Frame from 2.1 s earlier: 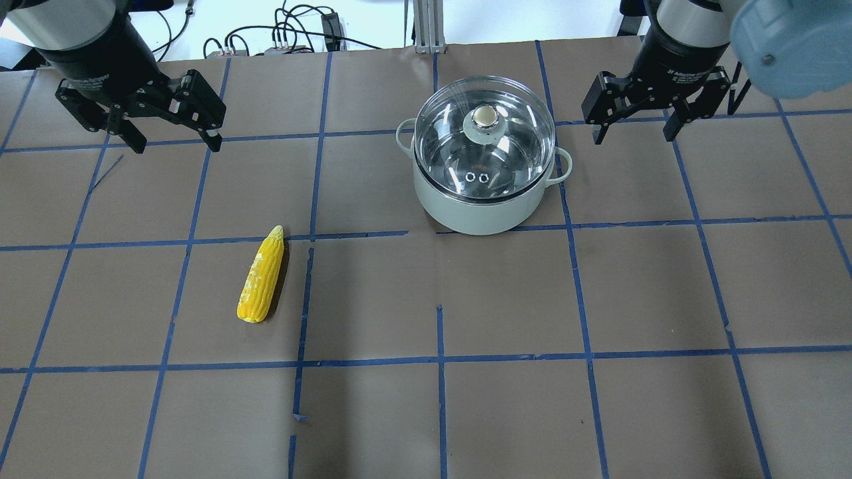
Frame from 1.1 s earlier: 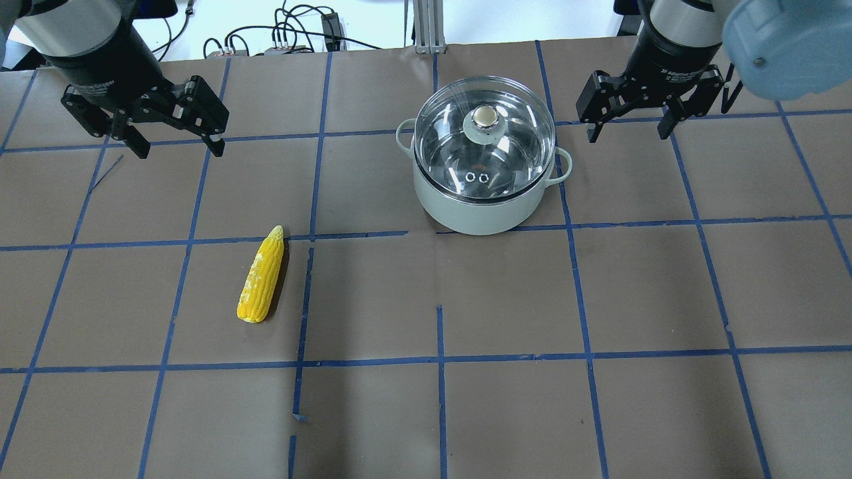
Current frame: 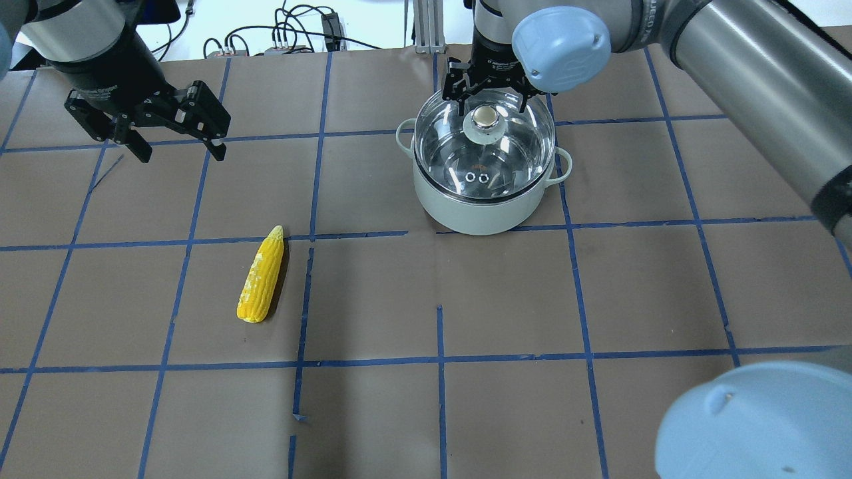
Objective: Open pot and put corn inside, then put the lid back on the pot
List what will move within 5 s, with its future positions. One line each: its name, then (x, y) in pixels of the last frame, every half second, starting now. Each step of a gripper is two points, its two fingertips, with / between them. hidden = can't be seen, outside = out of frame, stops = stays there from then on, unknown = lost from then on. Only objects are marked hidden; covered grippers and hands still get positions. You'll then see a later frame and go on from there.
glass pot lid: (483, 137) (483, 137) (482, 137) (488, 137) (516, 113) (595, 97) (634, 115) (641, 128) stops
yellow corn cob: (261, 275) (261, 275) (261, 275) (261, 275) (261, 275) (261, 275) (261, 275) (261, 275) (261, 269) (262, 252) (270, 228)
robot's left gripper: (151, 156)/(220, 155) (152, 156)/(222, 154) (154, 155)/(223, 154) (154, 155)/(223, 154) (154, 156)/(223, 154) (166, 184)/(230, 184) (217, 245)/(269, 250) (242, 268)/(287, 274) (239, 272)/(282, 281) (253, 275)/(273, 278) (257, 235)/(279, 237)
robot's right gripper: (462, 112)/(517, 110) (458, 117)/(510, 115) (463, 121)/(504, 120) (476, 121)/(503, 119) (498, 94)/(529, 93) (583, 71)/(618, 70) (618, 90)/(654, 90) (624, 104)/(660, 103) stops

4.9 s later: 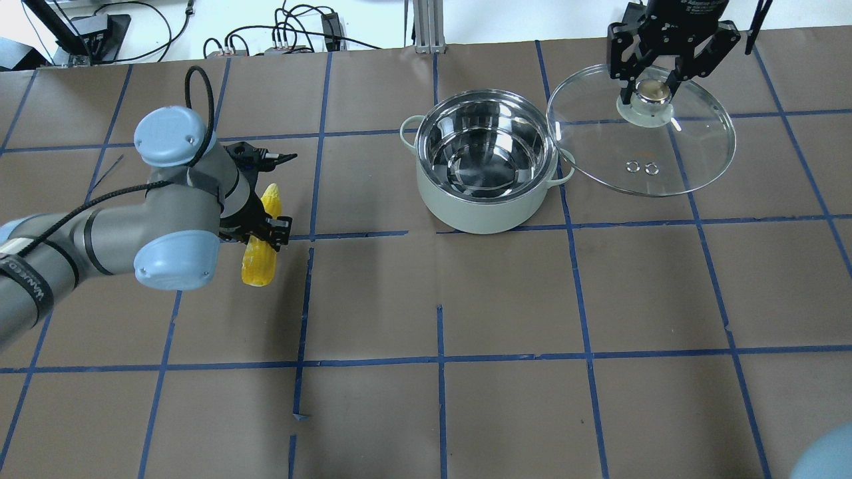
glass pot lid: (640, 128) (643, 129) (648, 128) (662, 127) (670, 128) (669, 128) (583, 132) (537, 136) (516, 139) (495, 143) (487, 144)
yellow corn cob: (262, 237) (321, 180) (405, 143) (445, 148) (470, 155) (475, 162) stops
robot's left gripper: (253, 243)/(275, 245) (310, 182)/(334, 181) (401, 134)/(420, 133) (449, 126)/(464, 125) (458, 143)/(482, 142) (436, 127)/(486, 123) (321, 99)/(377, 94) (175, 160)/(242, 158) (163, 173)/(231, 172) (166, 104)/(234, 102) (169, 110)/(235, 107)
robot's right gripper: (624, 103)/(660, 102) (625, 102)/(660, 102) (631, 102)/(666, 102) (644, 101)/(680, 101) (654, 102)/(690, 102) (652, 104)/(688, 105) (575, 104)/(608, 102) (487, 116)/(518, 113) (476, 121)/(504, 117) (477, 125)/(504, 121) (471, 126)/(498, 122)

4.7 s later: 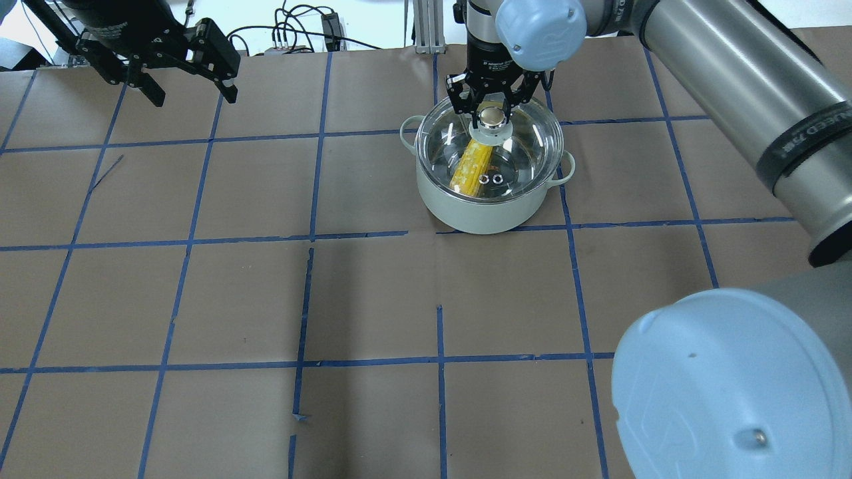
robot's left gripper: (164, 100)/(231, 98) (170, 111)/(235, 108) (153, 114)/(219, 110) (151, 127)/(217, 122) (153, 131)/(218, 125) (153, 129)/(219, 124) (153, 128)/(218, 122) (151, 126)/(217, 120) (149, 123)/(215, 117) (146, 120)/(213, 114) (143, 117)/(210, 111)
robot's right gripper: (475, 126)/(502, 122) (471, 126)/(498, 122) (470, 125)/(496, 121) (470, 126)/(497, 122) (471, 124)/(498, 120) (463, 114)/(514, 105) (492, 92)/(547, 83) (571, 70)/(635, 61) (592, 88)/(660, 80) (599, 108)/(667, 101) (599, 108)/(667, 101)

